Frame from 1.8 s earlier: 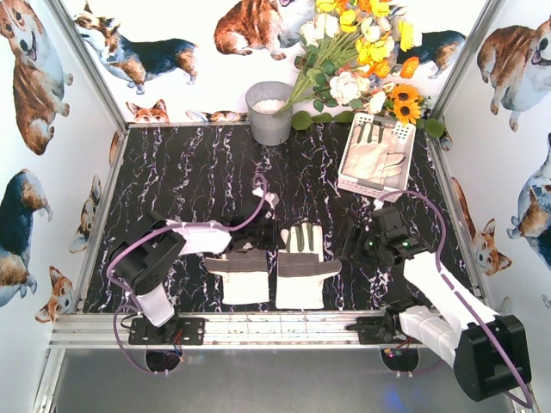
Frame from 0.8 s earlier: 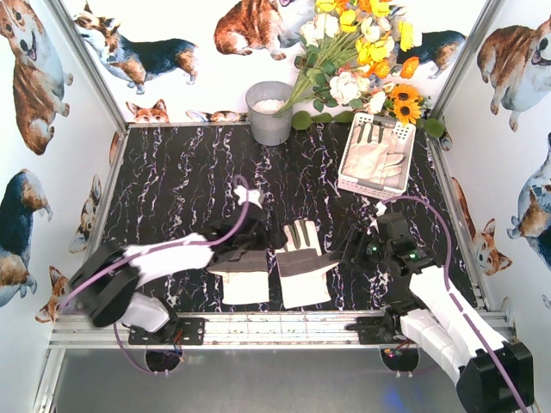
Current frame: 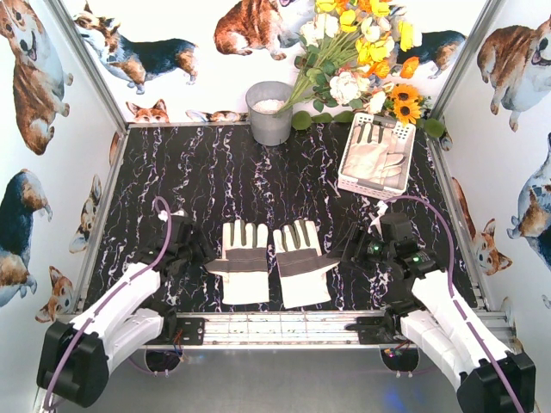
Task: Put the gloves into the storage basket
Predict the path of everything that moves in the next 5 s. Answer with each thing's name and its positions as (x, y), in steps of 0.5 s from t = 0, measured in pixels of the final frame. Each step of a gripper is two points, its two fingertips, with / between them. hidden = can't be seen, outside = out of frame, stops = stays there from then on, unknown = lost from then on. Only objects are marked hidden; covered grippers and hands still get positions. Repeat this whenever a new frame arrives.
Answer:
white and grey work glove: (244, 262) (244, 262) (255, 259) (267, 256) (278, 253) (283, 251) (294, 250) (310, 263) (311, 263) (305, 262) (302, 262)
left gripper: (215, 256)/(208, 262) (209, 263)/(208, 265) (233, 254)/(231, 256) (257, 244)/(255, 247) (278, 236)/(275, 238) (272, 230)/(266, 239) (264, 228)/(255, 243) (284, 250)/(279, 253) (297, 264)/(292, 265) (291, 261)/(287, 263) (285, 262)/(282, 263)
right gripper: (326, 256)/(338, 262) (325, 257)/(337, 263) (307, 252)/(317, 266) (290, 247)/(297, 269) (275, 243)/(278, 272) (283, 243)/(287, 259) (299, 244)/(302, 249) (326, 260)/(329, 264) (327, 261)/(330, 265) (322, 258)/(326, 266) (318, 260)/(323, 268)

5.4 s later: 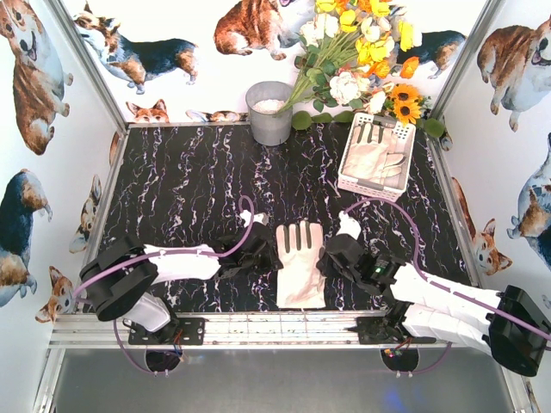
white and grey work glove: (301, 264) (302, 264) (302, 264) (302, 264) (303, 264) (303, 264) (303, 265) (303, 266) (302, 268) (302, 257) (298, 244)
white and grey work glove: (301, 266) (302, 266) (302, 266) (302, 266) (303, 266) (303, 266) (303, 266) (303, 267) (302, 269) (303, 259) (300, 245)
left gripper: (282, 267)/(279, 268) (286, 267)/(282, 268) (293, 255)/(287, 260) (299, 271)/(291, 272) (307, 273)/(297, 273) (314, 263)/(304, 265) (309, 267)/(302, 268) (308, 269)/(302, 270) (307, 270)/(303, 271) (295, 259)/(292, 261) (286, 249)/(284, 251)
right gripper: (317, 264)/(323, 273) (319, 268)/(324, 277) (323, 252)/(327, 264) (328, 266)/(332, 274) (331, 257)/(337, 264) (334, 254)/(343, 262) (321, 256)/(335, 262) (315, 262)/(326, 265) (315, 270)/(319, 270) (313, 257)/(316, 258) (309, 242)/(312, 244)

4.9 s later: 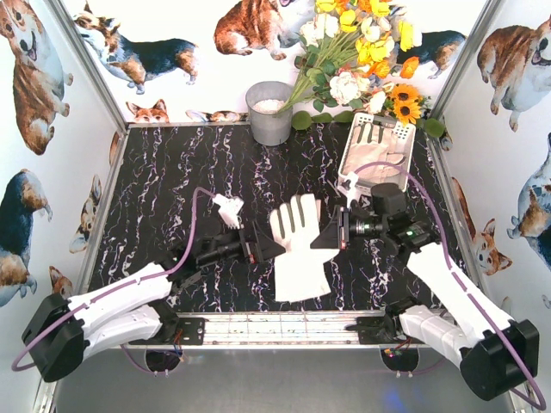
white and grey work glove: (300, 248) (292, 233) (294, 226) (326, 201) (352, 182) (359, 167) (361, 155) (366, 151) stops
white and grey work glove: (302, 250) (294, 235) (295, 228) (327, 203) (353, 183) (360, 169) (362, 157) (367, 152) stops
left gripper: (286, 250)/(283, 252) (288, 247)/(285, 249) (283, 234)/(281, 237) (315, 207)/(313, 209) (341, 184)/(338, 186) (340, 173)/(334, 178) (322, 174)/(313, 183) (296, 199)/(289, 209) (282, 210)/(275, 220) (275, 214)/(268, 225) (273, 215)/(265, 226)
right gripper: (310, 245)/(313, 247) (307, 232)/(309, 235) (312, 228)/(314, 231) (341, 207)/(344, 210) (364, 190)/(366, 193) (370, 173)/(373, 177) (372, 158)/(374, 162) (376, 154)/(379, 158) (376, 151)/(379, 155) (378, 156)/(381, 159) (377, 155)/(383, 159)

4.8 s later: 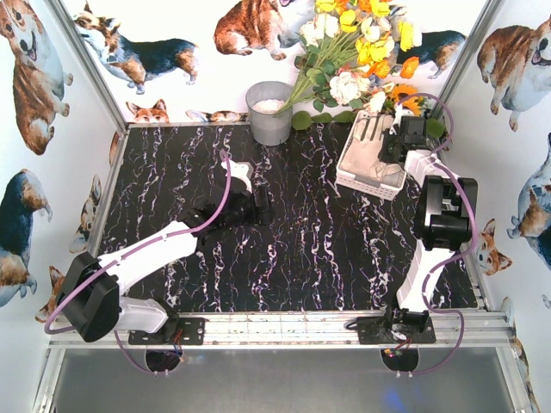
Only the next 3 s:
left gripper: (275, 214)/(267, 225) (270, 216)/(263, 227) (265, 215)/(257, 228) (236, 199)/(231, 214) (199, 200)/(216, 209) (163, 201)/(201, 204) (138, 203)/(191, 200)
right gripper: (378, 156)/(381, 159) (375, 155)/(385, 159) (383, 150)/(398, 157) (359, 155)/(366, 168) (359, 173)/(382, 182) (359, 191)/(399, 196) (360, 202)/(410, 204)

